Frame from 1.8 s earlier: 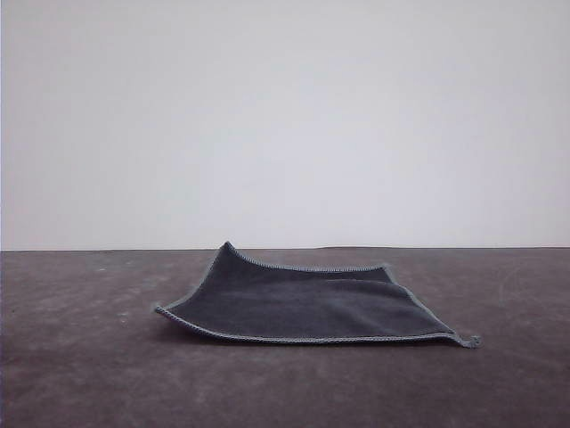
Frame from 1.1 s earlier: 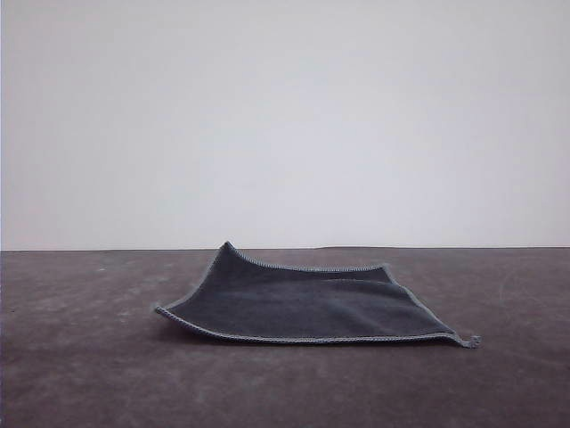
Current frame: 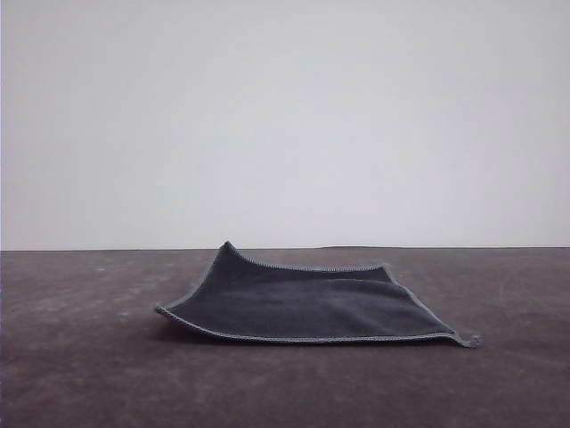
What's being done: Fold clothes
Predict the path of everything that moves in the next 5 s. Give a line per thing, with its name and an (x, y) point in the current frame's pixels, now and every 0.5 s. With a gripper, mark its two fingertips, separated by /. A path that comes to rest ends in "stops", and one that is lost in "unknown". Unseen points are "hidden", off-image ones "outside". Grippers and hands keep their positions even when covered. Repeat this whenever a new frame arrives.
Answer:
left gripper: outside (8, 128)/(3, 135) (40, 88)/(35, 95) (100, 136)/(82, 151) (160, 183)/(129, 207) (210, 225)/(171, 251) (247, 259)/(206, 277) (246, 259)/(216, 272) (246, 259)/(227, 266) (236, 250)/(225, 255) (224, 239)/(219, 243)
right gripper: outside (566, 129)/(568, 135) (548, 121)/(554, 129) (493, 163)/(513, 177) (438, 204)/(472, 224) (401, 238)/(441, 261) (392, 259)/(427, 284) (377, 264)/(401, 280) (363, 268)/(376, 276) (363, 259)/(372, 264) (367, 247)/(373, 251)

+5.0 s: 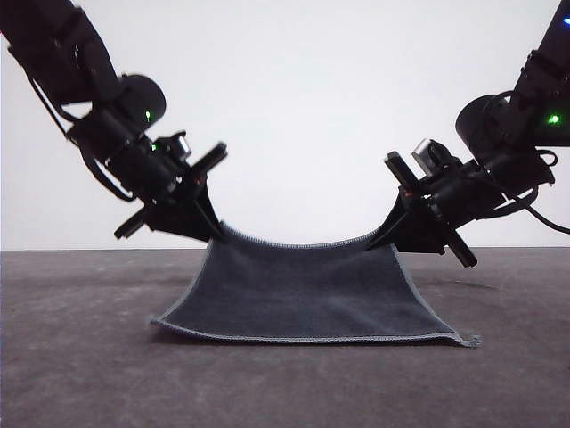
grey and purple cloth: (305, 293) (304, 290) (303, 288) (302, 288) (303, 299) (303, 309) (304, 314) (304, 314) (304, 314) (302, 313) (287, 310)
left gripper: (224, 239)/(219, 243) (212, 246)/(206, 250) (200, 252)/(194, 257) (181, 245)/(172, 252) (135, 183)/(115, 197) (89, 120)/(58, 142) (47, 94)/(28, 109) (31, 94)/(24, 103) stops
right gripper: (367, 247)/(373, 251) (374, 248)/(381, 252) (381, 249)/(388, 253) (392, 238)/(402, 245) (419, 180)/(437, 201) (446, 121)/(473, 158) (465, 128)/(499, 166) (449, 221)/(487, 252) (425, 294)/(462, 323) (409, 324)/(431, 327) (387, 293)/(400, 293)

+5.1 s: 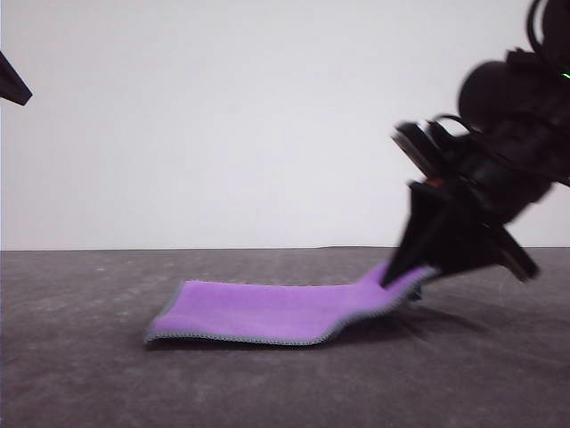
grey and purple cloth: (283, 309) (255, 303) (227, 296) (216, 298) stops
left gripper: (31, 95)/(24, 104) (31, 95)/(24, 105) (30, 95)/(23, 105) (30, 96)/(23, 105) (30, 96)/(24, 104) (22, 100)/(8, 111) (18, 104)/(9, 113) outside outside outside outside
right gripper: (383, 284)/(394, 285) (295, 237)/(320, 265) (206, 190)/(246, 244) (251, 169)/(302, 222) (393, 118)/(439, 139) (448, 135)/(476, 143) (459, 140)/(468, 147) (460, 140)/(466, 147) (460, 140)/(466, 147) (460, 140)/(466, 147) (472, 135)/(478, 143)

